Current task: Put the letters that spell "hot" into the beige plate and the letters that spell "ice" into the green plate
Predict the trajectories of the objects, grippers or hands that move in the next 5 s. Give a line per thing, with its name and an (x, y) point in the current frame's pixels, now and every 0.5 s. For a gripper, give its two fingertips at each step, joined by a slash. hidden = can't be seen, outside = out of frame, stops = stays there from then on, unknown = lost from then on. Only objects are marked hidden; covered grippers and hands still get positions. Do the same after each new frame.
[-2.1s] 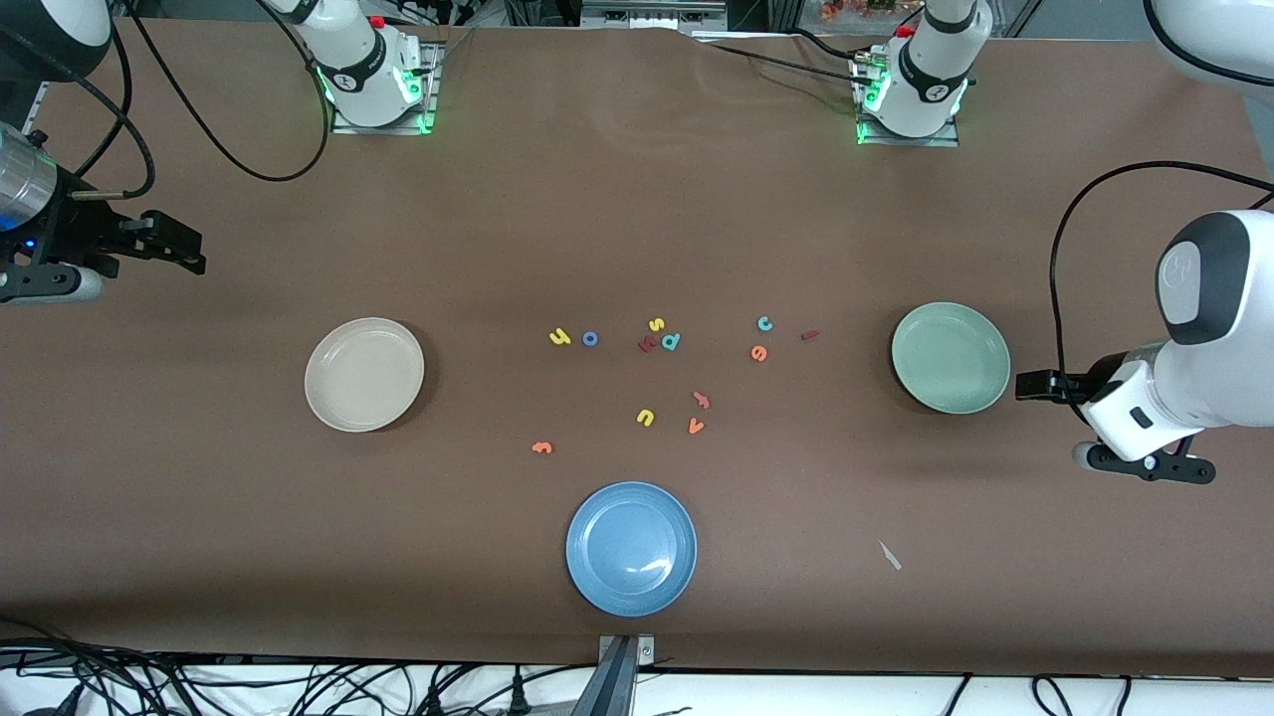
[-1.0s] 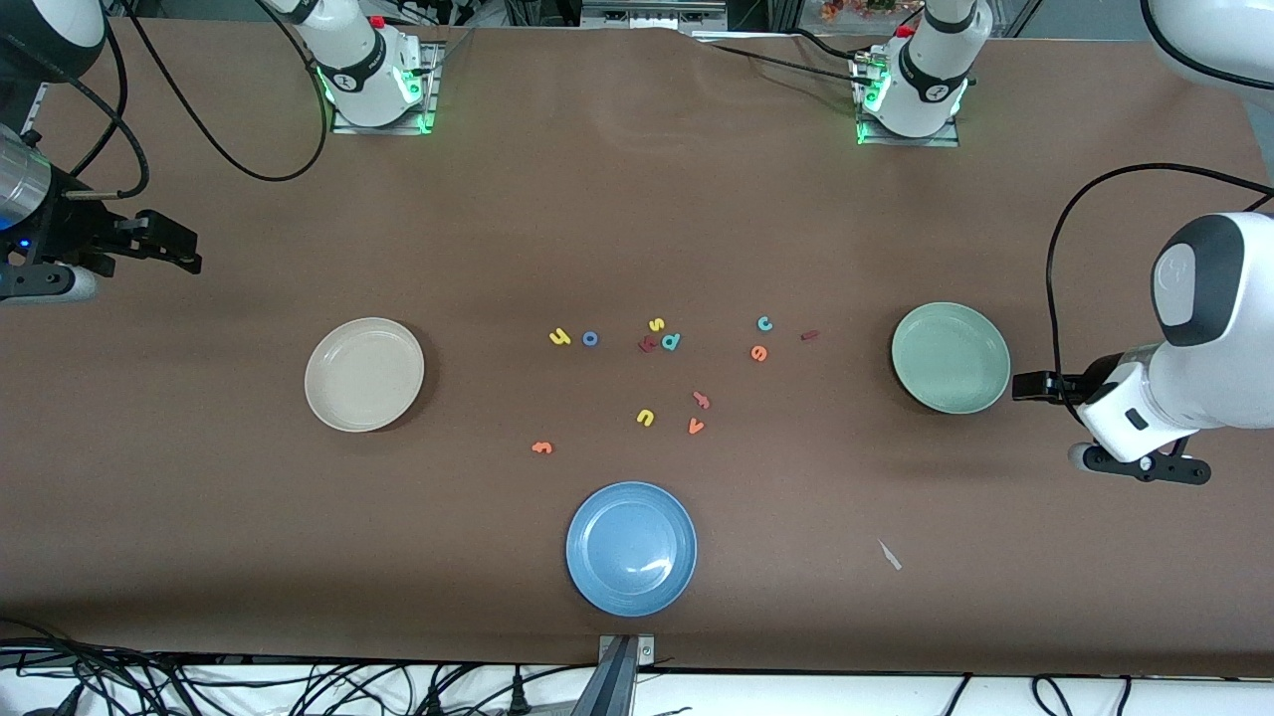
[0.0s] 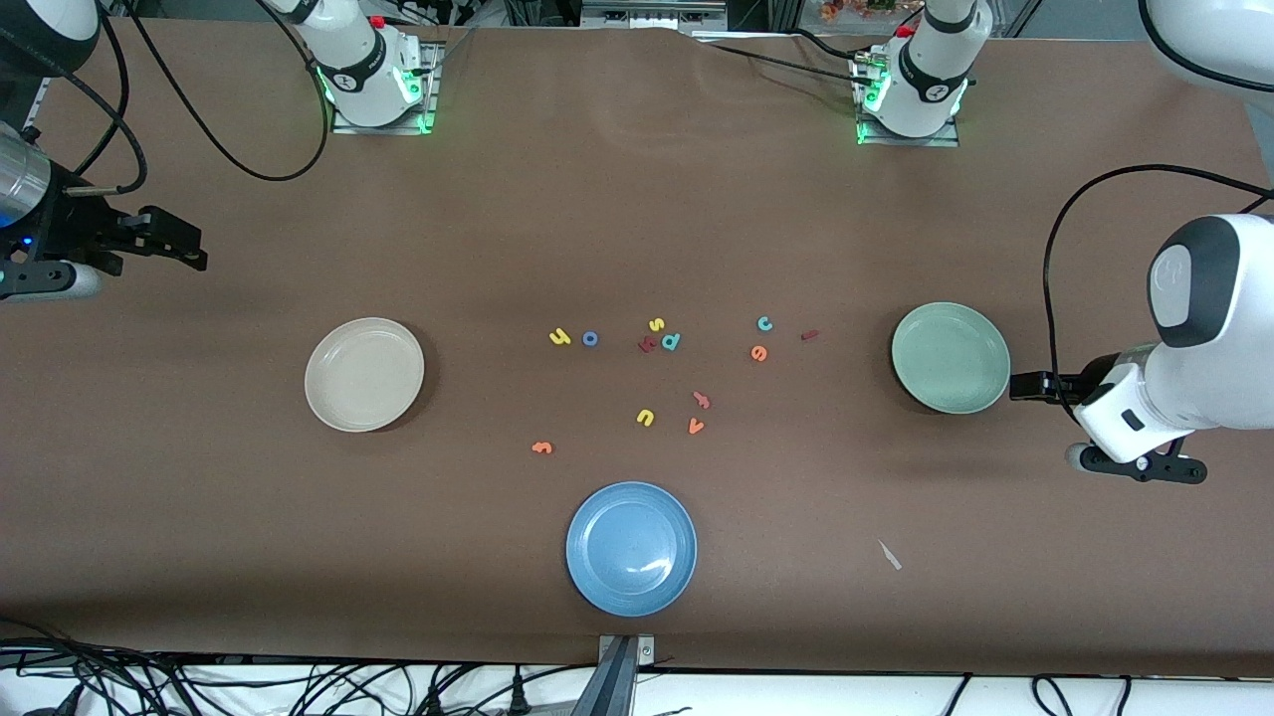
robot's left gripper: (1015, 392)/(1084, 401) (1009, 391)/(1077, 400) (964, 387)/(1030, 400) (866, 368)/(924, 381) (801, 344)/(852, 354) (802, 328)/(833, 335) (799, 329)/(820, 334) (801, 331)/(818, 335) (808, 333)/(814, 335) (809, 334)/(813, 334) (823, 330)/(827, 331)
robot's right gripper: (123, 267)/(200, 263) (114, 267)/(191, 263) (120, 268)/(196, 264) (143, 276)/(218, 270) (218, 300)/(290, 292) (331, 327)/(397, 328) (418, 334)/(479, 340) (478, 324)/(534, 335) (504, 334)/(554, 348) (524, 321)/(570, 339) (527, 319)/(572, 336)

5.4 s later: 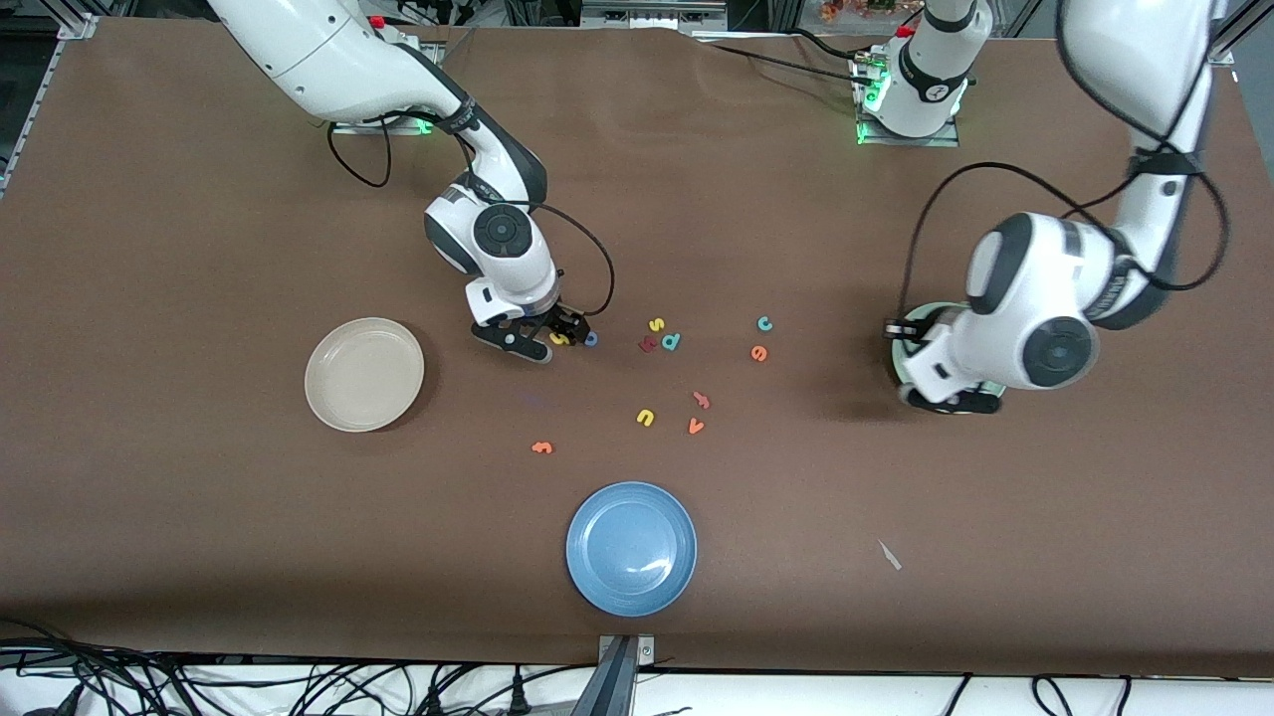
yellow letter h: (559, 336) (559, 336) (557, 338) (554, 341) (497, 356) (396, 356) hidden hidden hidden hidden (388, 380)
robot's left gripper: (898, 327)/(902, 328) (974, 353)/(978, 353) (950, 361)/(971, 364) (866, 360)/(922, 358) (786, 343)/(833, 332) (740, 333)/(779, 318) (745, 333)/(780, 319) stops
robot's right gripper: (527, 323)/(571, 340) (531, 326)/(574, 343) (542, 333)/(571, 343) (544, 340)/(564, 347) (486, 357)/(508, 363) (377, 358)/(401, 358) (351, 355)/(393, 355) (393, 356)/(435, 358) (474, 400)/(514, 406) (501, 435)/(540, 443) (512, 450)/(551, 457)

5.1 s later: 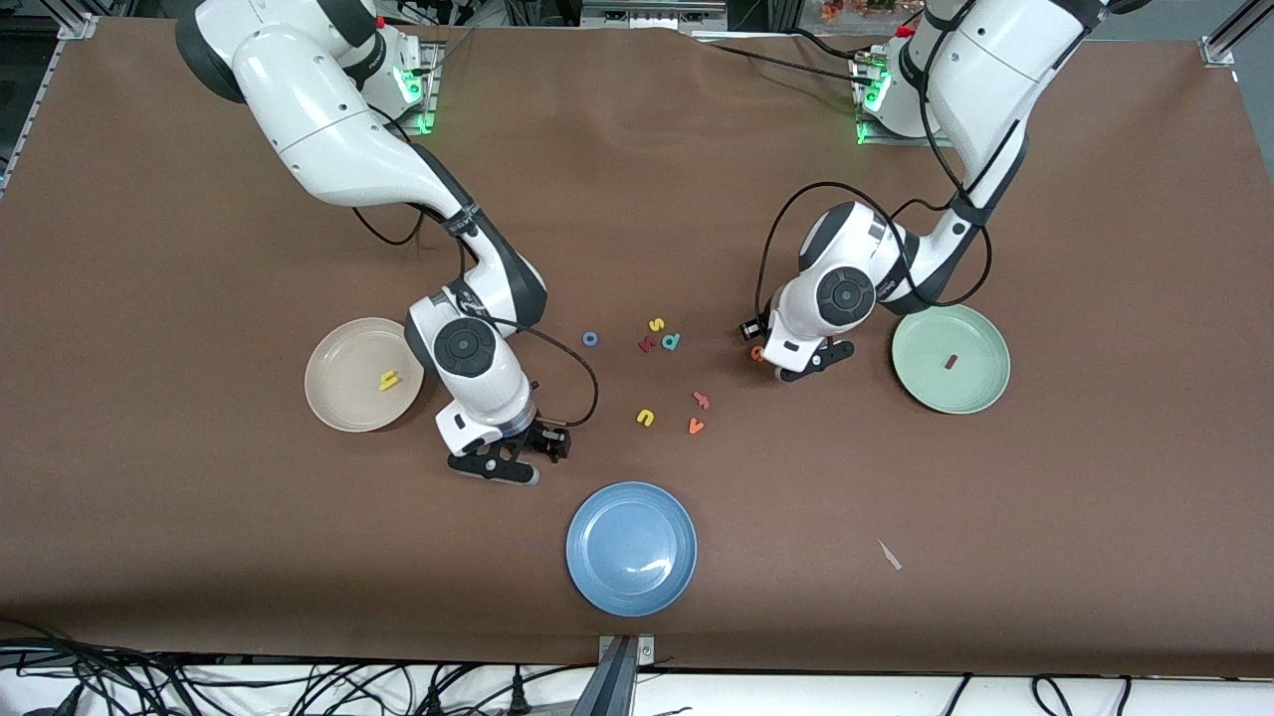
robot's left gripper: (749, 327)/(777, 315) (752, 327)/(767, 320) (754, 326)/(764, 322) (769, 336)/(779, 332) (791, 341)/(802, 336) (871, 345)/(883, 341) (944, 348)/(956, 346) (941, 355)/(967, 352) (889, 370)/(942, 356) (776, 383)/(818, 362) (744, 373)/(778, 355)
robot's right gripper: (516, 450)/(554, 457) (522, 447)/(559, 455) (530, 448)/(559, 455) (536, 450)/(555, 454) (449, 445)/(471, 447) (361, 385)/(383, 385) (338, 360)/(383, 359) (416, 350)/(463, 354) (520, 329)/(564, 339) (556, 329)/(597, 342) (565, 337)/(599, 348)

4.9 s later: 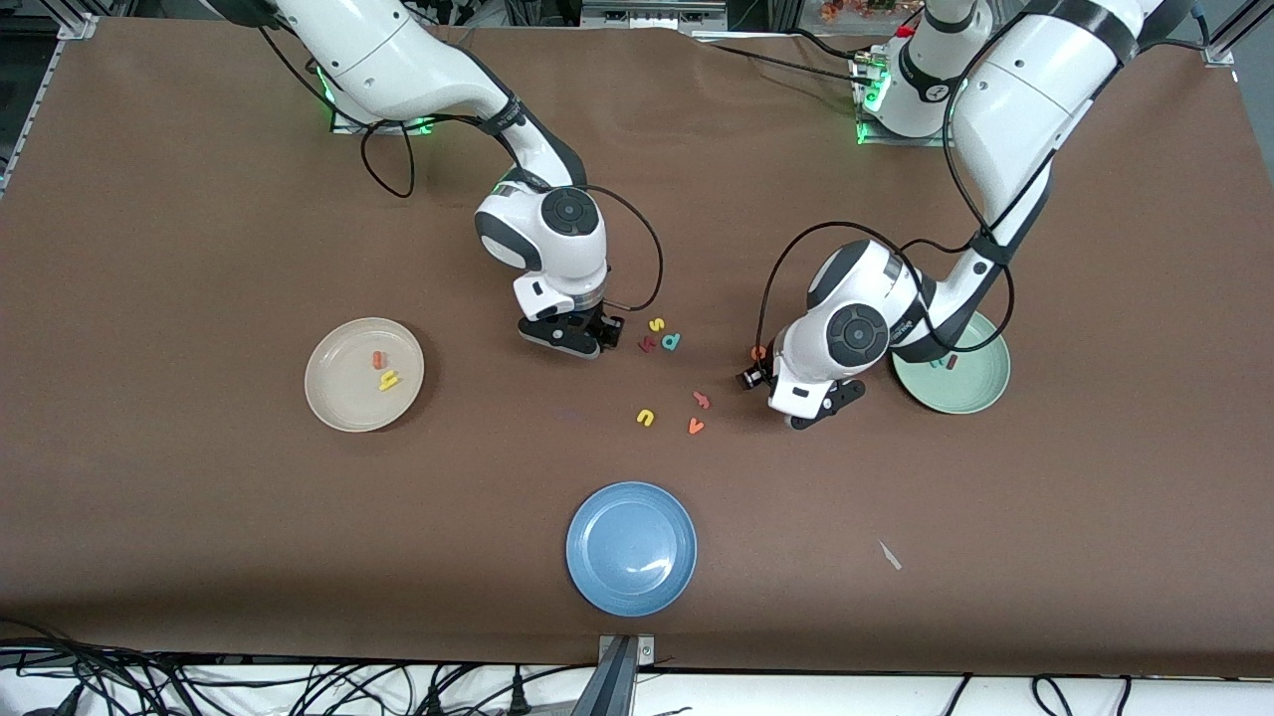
orange letter e: (758, 352) hidden hidden hidden hidden hidden hidden hidden hidden (942, 378) (942, 378)
robot's left gripper: (745, 375)/(780, 356) (740, 359)/(768, 344) (744, 356)/(767, 344) (748, 354)/(761, 347) (762, 365)/(774, 358) (883, 359)/(897, 354) (973, 348)/(988, 346) (950, 350)/(965, 348) (936, 355)/(967, 350) (940, 375)/(994, 366) (967, 404)/(1025, 394)
robot's right gripper: (564, 336)/(600, 348) (575, 344)/(591, 349) (554, 363)/(567, 368) (484, 370)/(498, 373) (365, 366)/(381, 366) (340, 371)/(371, 369) (324, 371)/(382, 366) (279, 338)/(344, 339) (195, 272)/(264, 269) (161, 251)/(232, 247) (132, 279)/(205, 277)

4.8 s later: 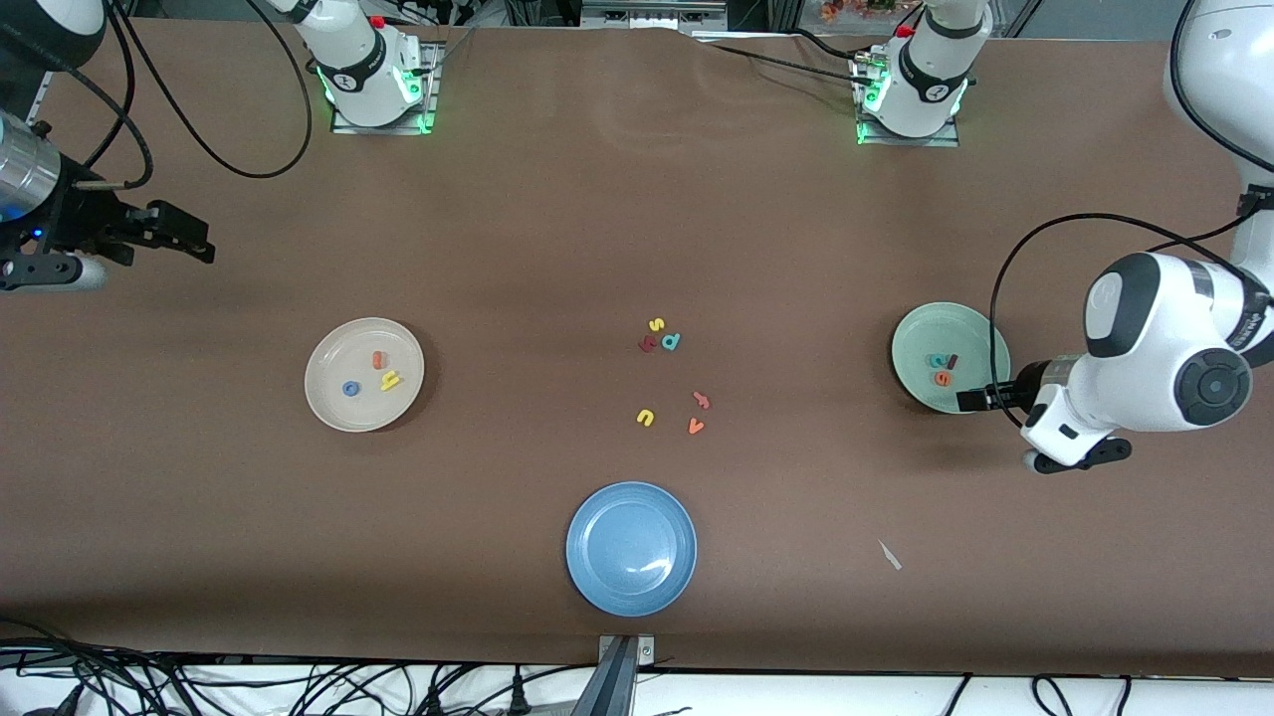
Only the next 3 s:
robot's left gripper: (960, 397)/(1016, 386) (983, 409)/(1043, 399) (1034, 404)/(1100, 399) (1062, 400)/(1134, 404) (1073, 399)/(1149, 406) (1050, 394)/(1123, 406) (1057, 395)/(1133, 408)
robot's right gripper: (135, 257)/(208, 255) (128, 283)/(201, 281) (119, 282)/(193, 282) (99, 278)/(177, 278) stops

